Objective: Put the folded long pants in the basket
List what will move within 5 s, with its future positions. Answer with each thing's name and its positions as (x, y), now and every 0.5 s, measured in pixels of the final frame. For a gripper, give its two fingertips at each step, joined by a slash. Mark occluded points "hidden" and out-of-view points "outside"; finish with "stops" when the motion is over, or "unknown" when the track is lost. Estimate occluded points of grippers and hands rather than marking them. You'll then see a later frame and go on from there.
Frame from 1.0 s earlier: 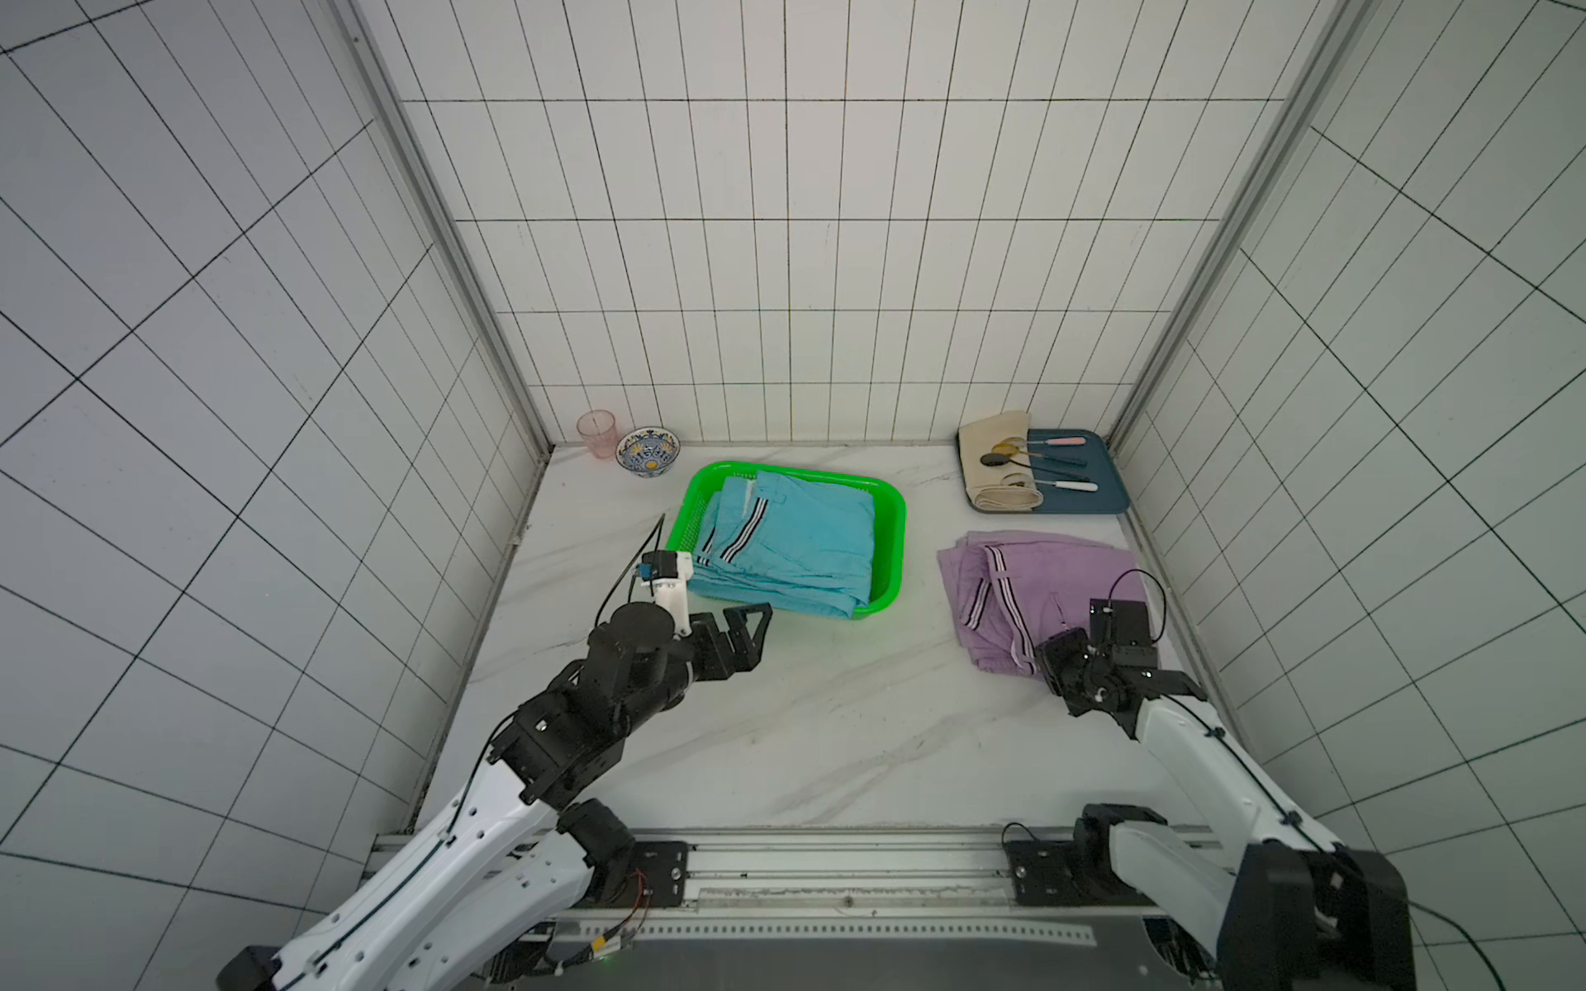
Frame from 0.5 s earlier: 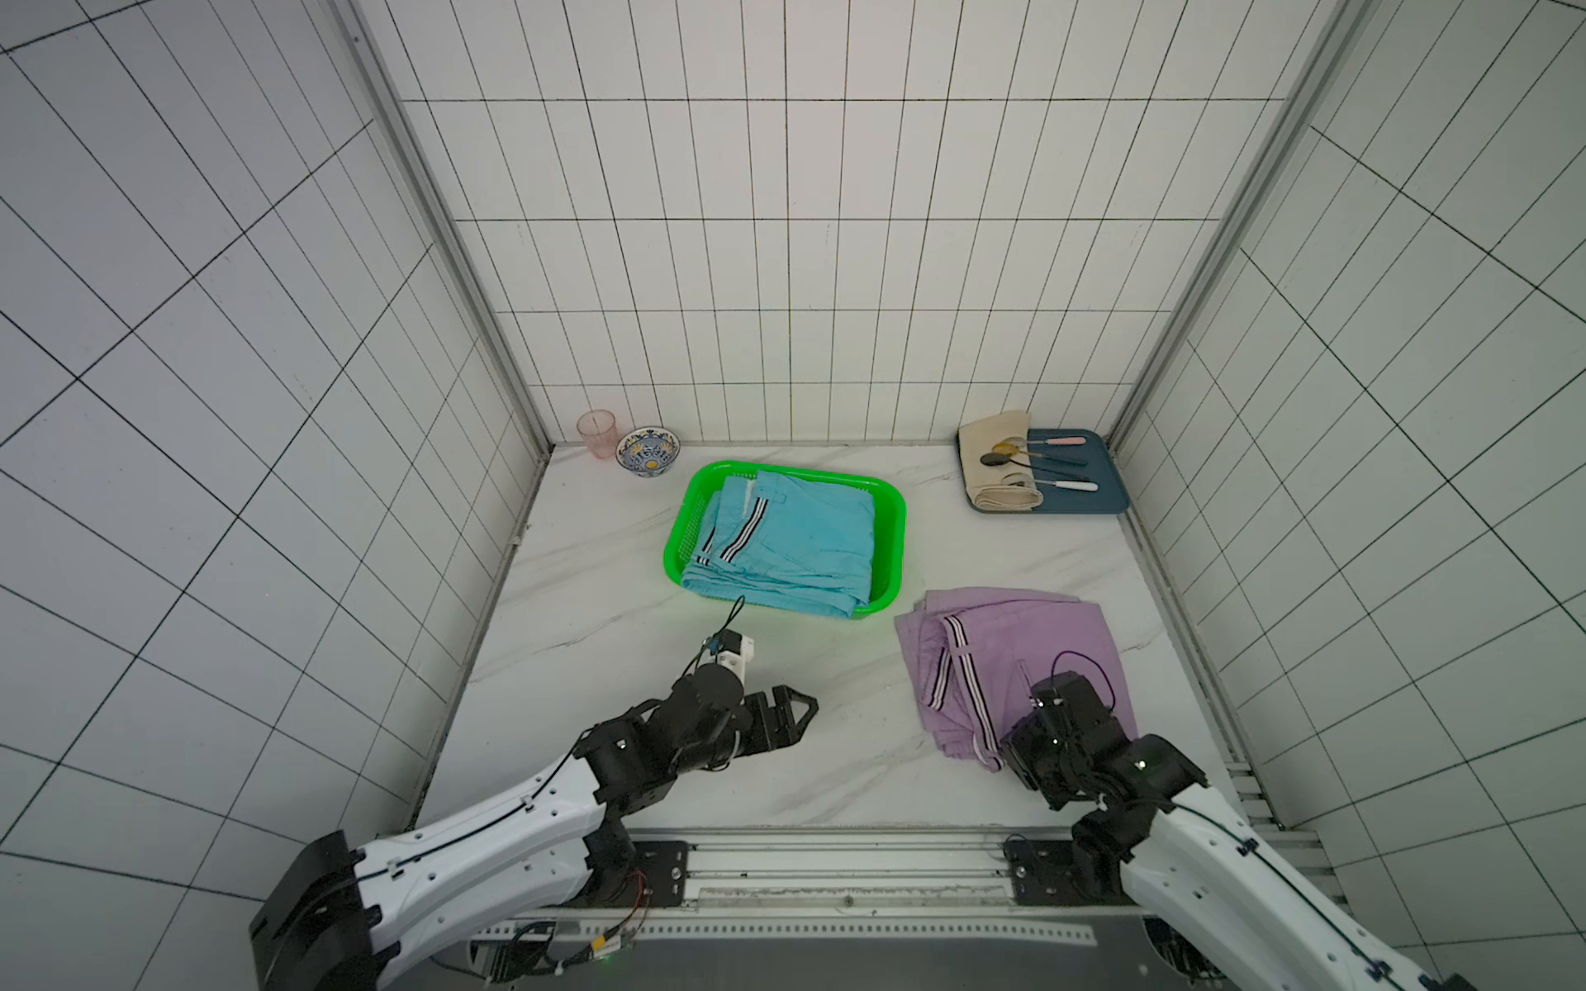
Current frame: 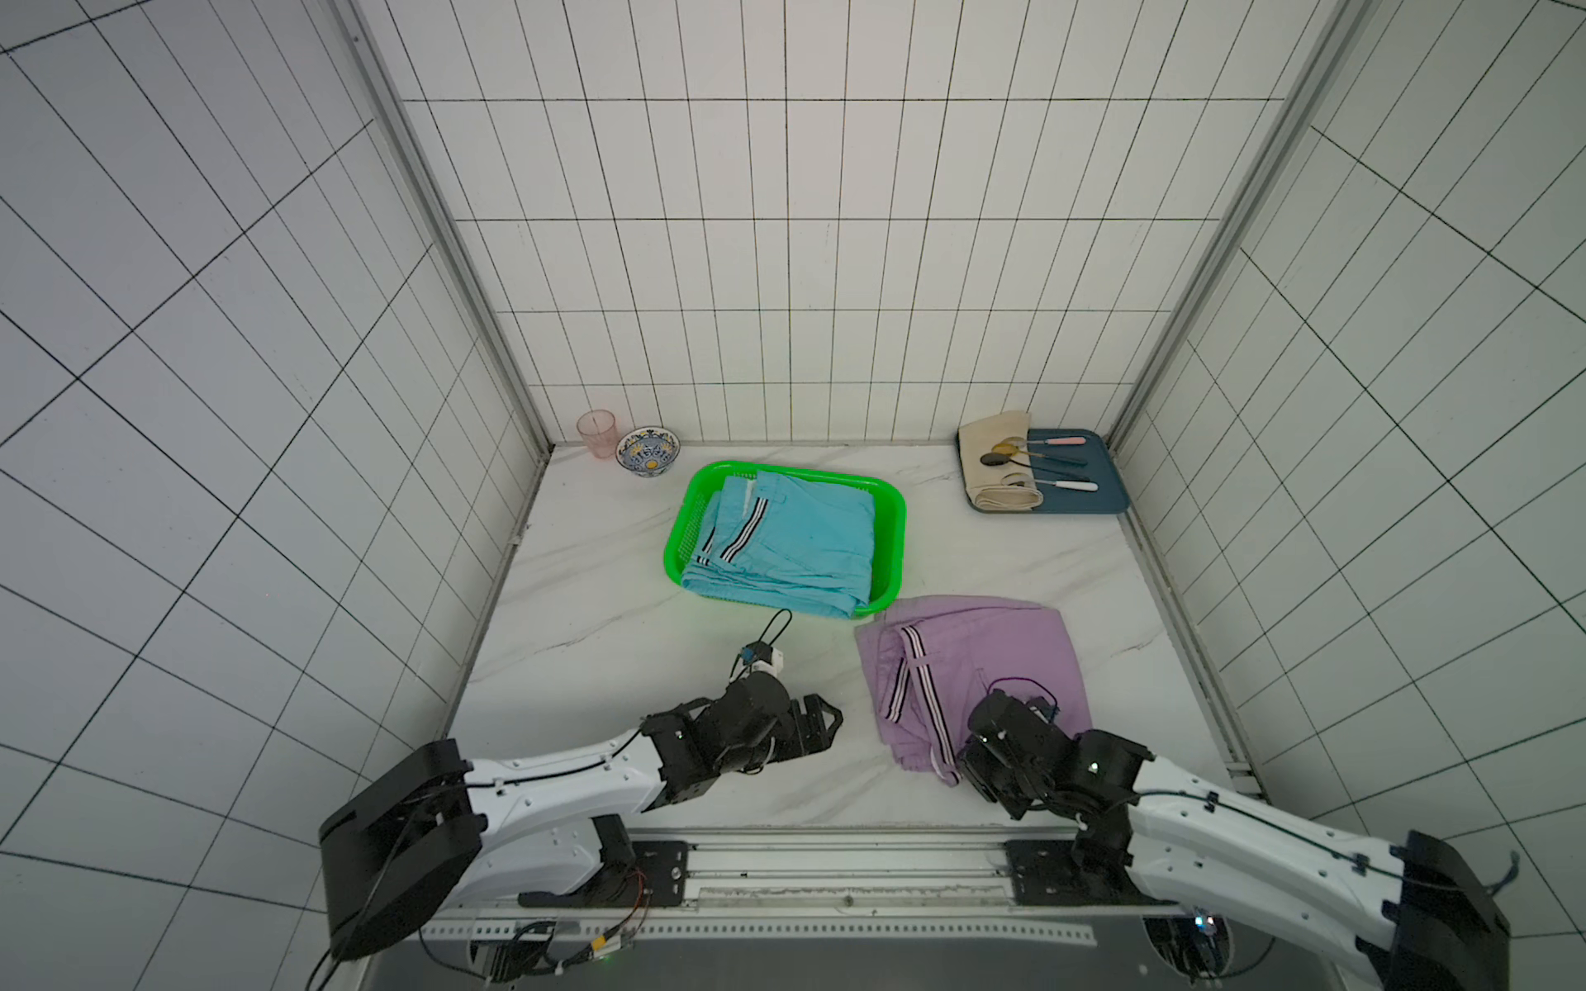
folded purple pants: (974, 686) (914, 692) (883, 697) (841, 705) (810, 712) (805, 716) (793, 686) (818, 568) (808, 514) (799, 531) (791, 528)
robot's left gripper: (791, 730)/(840, 717) (817, 718)/(864, 704) (819, 718)/(823, 717) (765, 714)/(770, 713) (736, 725)/(741, 724) (729, 728)/(734, 727) (717, 690)/(721, 688) (741, 546)/(746, 543) (736, 502)/(741, 499) (728, 536)/(732, 533) (722, 518)/(725, 515)
robot's right gripper: (960, 767)/(963, 771) (894, 774)/(898, 777) (841, 769)/(874, 784) (872, 751)/(912, 751) (876, 711)/(919, 717) (879, 712)/(881, 712) (875, 681)/(877, 680) (905, 564)/(907, 564) (885, 514)/(887, 514) (868, 540)/(870, 540) (862, 532)/(863, 533)

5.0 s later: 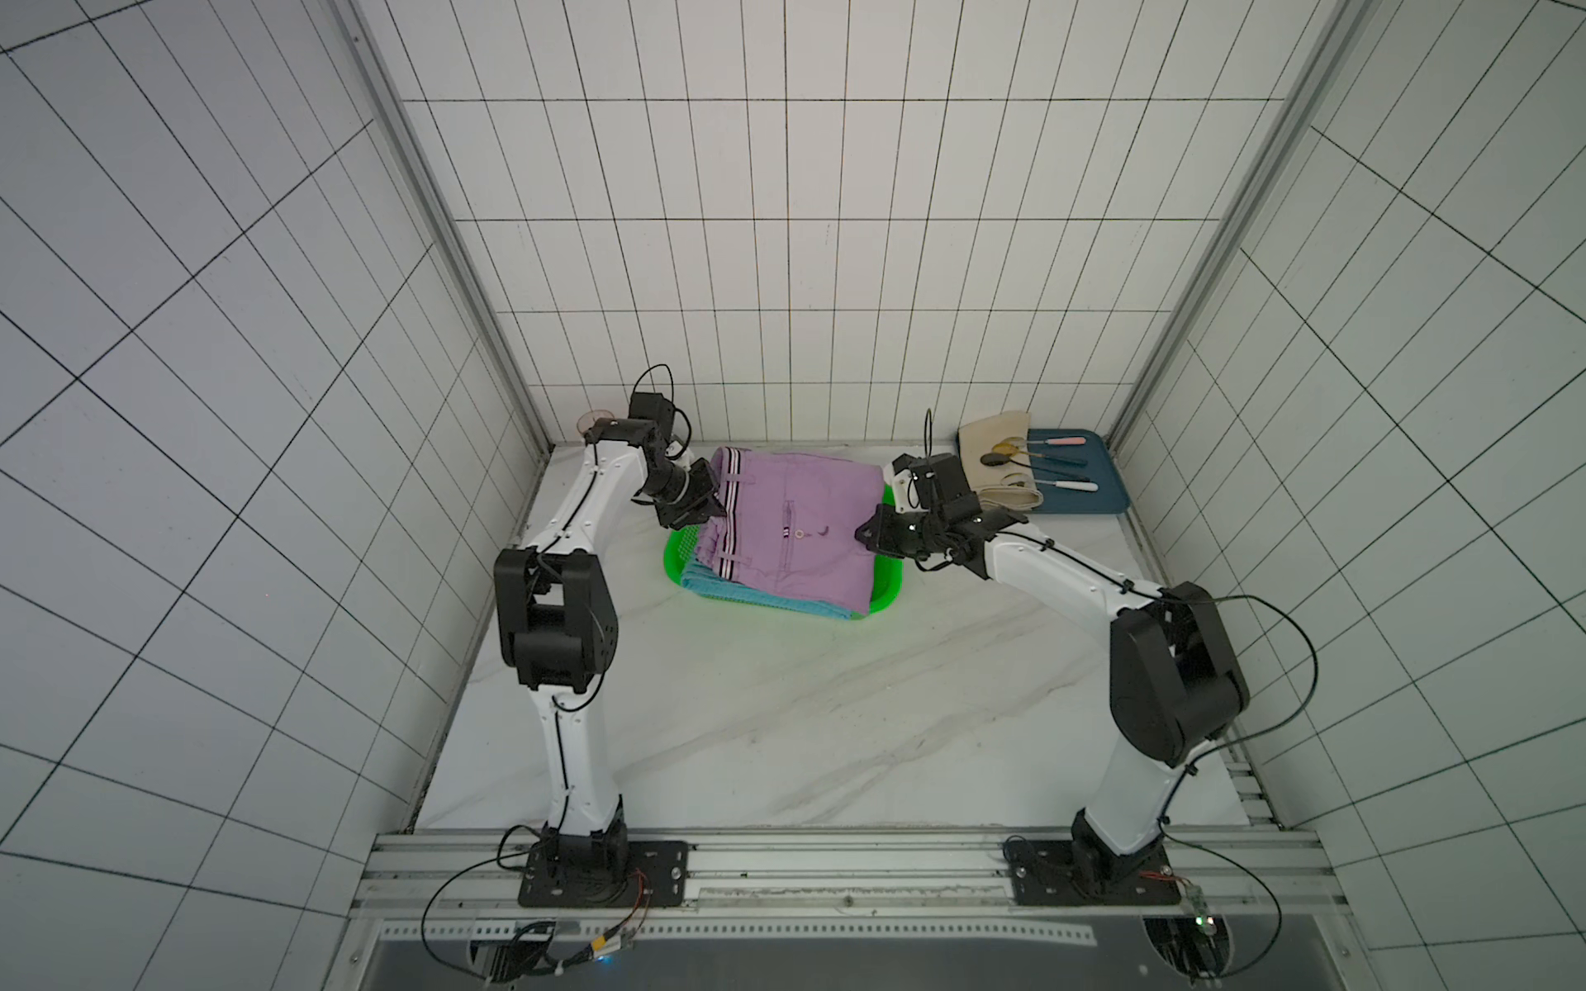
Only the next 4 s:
robot's left gripper: (721, 516)/(725, 513) (705, 534)/(724, 520) (686, 538)/(717, 511) (715, 567)/(731, 543) (712, 464)/(731, 437) (737, 492)/(754, 468) (637, 472)/(678, 437) (570, 597)/(627, 567) (591, 592)/(648, 578)
robot's right gripper: (861, 532)/(863, 532) (854, 536)/(872, 541) (834, 533)/(853, 533) (817, 575)/(834, 578) (841, 477)/(864, 481) (858, 502)/(875, 507) (958, 498)/(996, 498) (1013, 580)/(1082, 585) (1054, 560)/(1119, 576)

